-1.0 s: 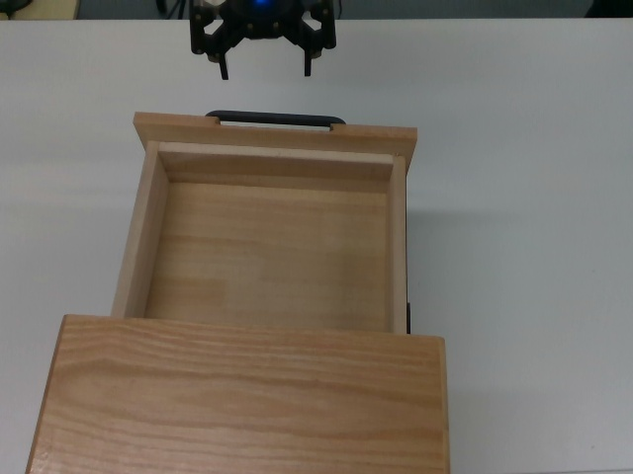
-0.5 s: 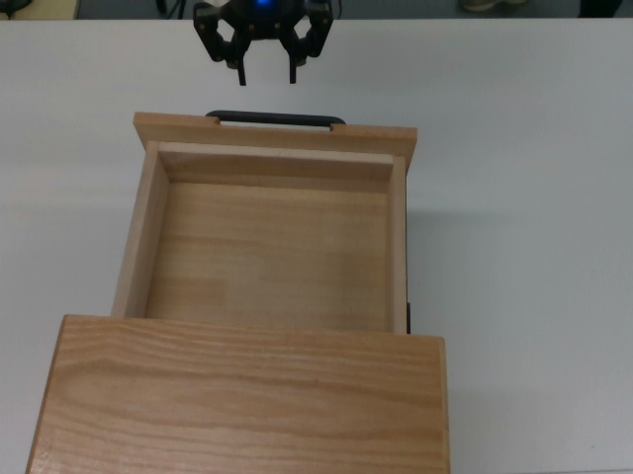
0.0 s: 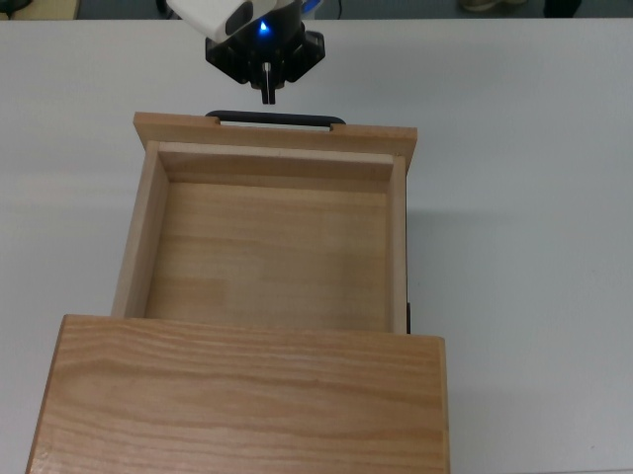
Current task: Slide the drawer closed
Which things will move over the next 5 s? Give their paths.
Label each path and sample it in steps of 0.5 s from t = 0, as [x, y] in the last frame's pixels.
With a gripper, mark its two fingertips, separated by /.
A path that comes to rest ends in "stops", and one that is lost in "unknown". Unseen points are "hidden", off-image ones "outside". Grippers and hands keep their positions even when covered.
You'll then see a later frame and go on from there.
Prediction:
wooden drawer with black handle: [270, 233] [268, 248] [262, 304] [253, 379] [247, 436] [245, 449] stops
gripper: [267, 101]/[272, 101] [271, 139]/[272, 139] [271, 193]/[272, 194] [265, 263]/[266, 263] [257, 311]/[258, 311] [250, 317]/[250, 317] [250, 220]/[251, 220] [247, 125]/[248, 125] [249, 79]/[250, 79] [234, 62]/[265, 61] [214, 56]/[285, 54]

